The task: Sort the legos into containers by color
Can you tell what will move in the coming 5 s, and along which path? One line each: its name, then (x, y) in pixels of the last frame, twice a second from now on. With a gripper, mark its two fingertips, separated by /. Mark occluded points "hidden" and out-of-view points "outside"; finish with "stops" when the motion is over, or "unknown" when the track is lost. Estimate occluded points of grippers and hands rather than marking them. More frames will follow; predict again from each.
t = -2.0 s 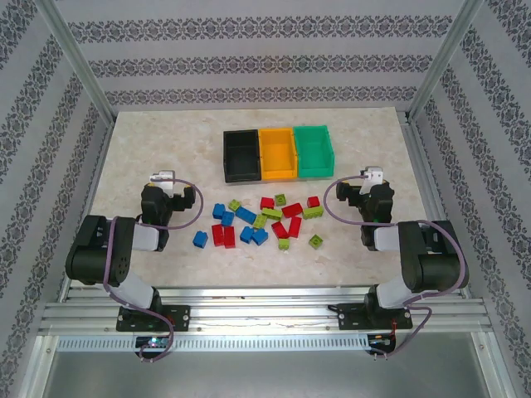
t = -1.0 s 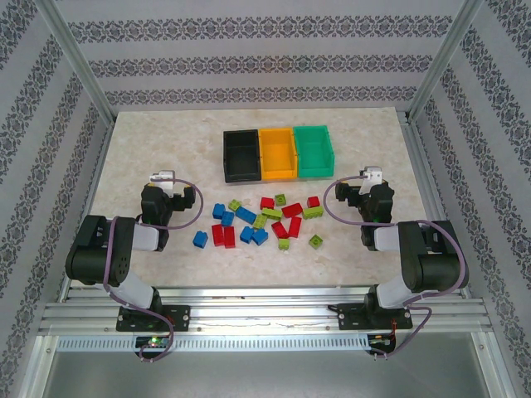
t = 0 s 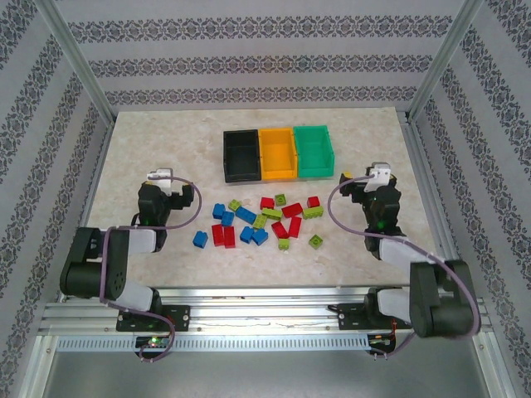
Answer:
small red brick: (313, 201) (313, 201) (313, 201) (313, 201) (313, 201) hidden (315, 138) (314, 151) stops
robot's left gripper: (158, 181)/(186, 182) (149, 177)/(177, 170) (159, 177)/(184, 166) (167, 177)/(191, 165) (182, 173)/(203, 162) (184, 170)/(205, 159) (190, 177)/(209, 165) stops
robot's right gripper: (349, 172)/(379, 173) (346, 179)/(374, 182) (326, 178)/(347, 185) (303, 196)/(327, 198) (302, 205)/(316, 203) (308, 191)/(315, 191) (314, 133)/(325, 138) (292, 173)/(305, 174) (286, 215)/(303, 210) (286, 212)/(306, 203) (284, 217)/(304, 208)

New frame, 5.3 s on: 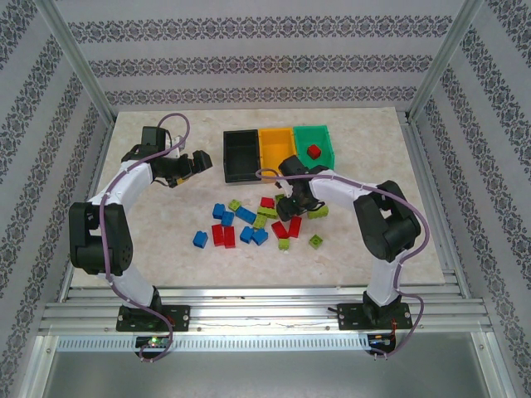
long green brick: (267, 212) (267, 212) (267, 212) (267, 212) (267, 212) hidden hidden (276, 161) (276, 153) (271, 150) (271, 150)
robot's left gripper: (189, 177)/(210, 166) (189, 177)/(210, 166) (189, 177)/(210, 166) (190, 178)/(210, 166) (192, 178)/(213, 167) (192, 178)/(213, 167) (194, 179)/(214, 169) (194, 177)/(215, 167) (198, 178)/(220, 171) (205, 184)/(228, 182) (212, 212)/(227, 212)
robot's right gripper: (285, 215)/(299, 208) (301, 178)/(316, 176) (303, 152)/(323, 154) (279, 191)/(298, 188) (263, 207)/(279, 201) (262, 217)/(273, 212) (266, 214)/(270, 211) (276, 162)/(281, 161) (274, 161)/(288, 161) (281, 197)/(294, 194) (282, 194)/(295, 192)

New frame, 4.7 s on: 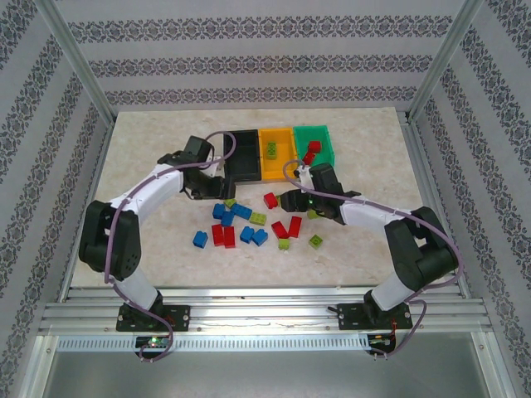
small blue brick: (218, 211) (217, 210) (216, 206) (228, 169) (242, 157) (243, 157) (243, 158) (243, 158) (243, 158) (244, 156) (247, 148)
long blue brick: (241, 211) (241, 211) (241, 211) (241, 211) (241, 211) (241, 211) (241, 211) (241, 211) (242, 203) (247, 171) (239, 162)
robot's left gripper: (213, 195)/(231, 195) (210, 212)/(224, 213) (214, 206)/(221, 206) (226, 152)/(237, 152) (214, 156)/(239, 158) (201, 167)/(229, 172) (193, 175)/(221, 182) (189, 178)/(216, 185) (185, 174)/(213, 178) stops
robot's right gripper: (283, 199)/(296, 197) (281, 193)/(294, 191) (281, 193)/(294, 190) (281, 192)/(294, 190) (281, 192)/(294, 189) (262, 200)/(274, 195) (242, 214)/(253, 205) (239, 217)/(248, 207) (242, 216)/(247, 211) (249, 168)/(255, 167) (243, 156)/(255, 154)

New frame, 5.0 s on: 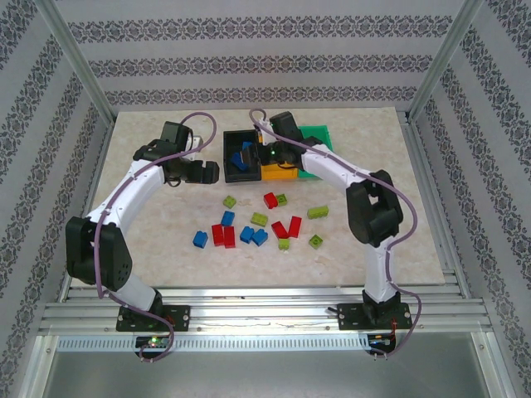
small blue brick: (227, 218) (227, 219) (227, 219) (227, 220) (227, 216) hidden hidden (246, 167) stops
robot's left gripper: (187, 174)/(213, 175) (215, 194)/(235, 205) (219, 214)/(235, 224) (226, 220)/(228, 222) (225, 207)/(230, 210) (229, 184)/(234, 185) (240, 138)/(246, 138) (232, 149)/(246, 151) (223, 155)/(234, 157) (216, 162)/(225, 164) (211, 162)/(220, 163)
robot's right gripper: (244, 157)/(256, 155) (276, 189)/(289, 186) (288, 187)/(301, 185) (287, 186)/(300, 184) (287, 186)/(300, 184) (287, 186)/(300, 184) (288, 186)/(301, 184) (287, 186)/(300, 183) (285, 190)/(298, 187) (260, 221)/(271, 216) (258, 245)/(271, 236)

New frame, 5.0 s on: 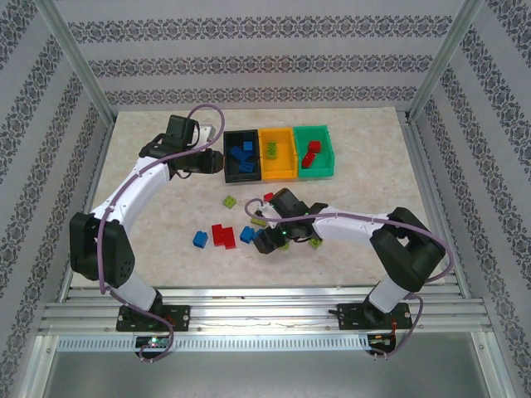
small blue brick: (260, 236) hidden hidden hidden hidden (249, 159) stops
small blue brick: (246, 235) (246, 235) (246, 235) (243, 232) (243, 232) (243, 232) (242, 217) (239, 191) (237, 164) (235, 160) (233, 161)
robot's left gripper: (211, 162)/(220, 163) (211, 162)/(220, 162) (211, 162)/(219, 162) (207, 160)/(216, 160) (200, 157)/(209, 158) (199, 157)/(210, 157) (199, 157)/(210, 158) (199, 157)/(210, 157) stops
robot's right gripper: (258, 245)/(271, 236) (251, 243)/(264, 232) (254, 240)/(262, 233) (250, 195)/(259, 191) (240, 160)/(254, 157) (238, 200)/(251, 193) (237, 237)/(250, 227) (241, 237)/(250, 230) (238, 163)/(251, 160) (238, 170)/(253, 167) (262, 191)/(278, 187)

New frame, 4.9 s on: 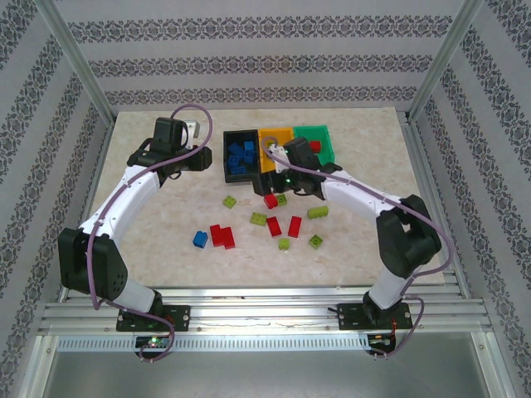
small blue brick: (200, 240) (200, 240) (200, 240) (200, 240) (200, 239) (202, 231) (217, 206) (235, 175) (242, 163) stops
robot's left gripper: (195, 156)/(207, 156) (196, 161)/(209, 160) (185, 222)/(201, 219) (187, 246)/(203, 241) (190, 241)/(207, 240) (198, 237)/(205, 236) (218, 171)/(225, 171) (229, 153)/(246, 153) (218, 155)/(236, 156) (195, 170)/(215, 171) (194, 172)/(214, 174)
robot's right gripper: (255, 185)/(270, 181) (274, 195)/(288, 192) (279, 194)/(293, 192) (278, 195)/(291, 192) (283, 196)/(297, 194) (283, 194)/(297, 192) (285, 195)/(300, 193) (286, 193)/(301, 190) (290, 191)/(306, 189) (304, 182)/(325, 186) (313, 197)/(337, 203)

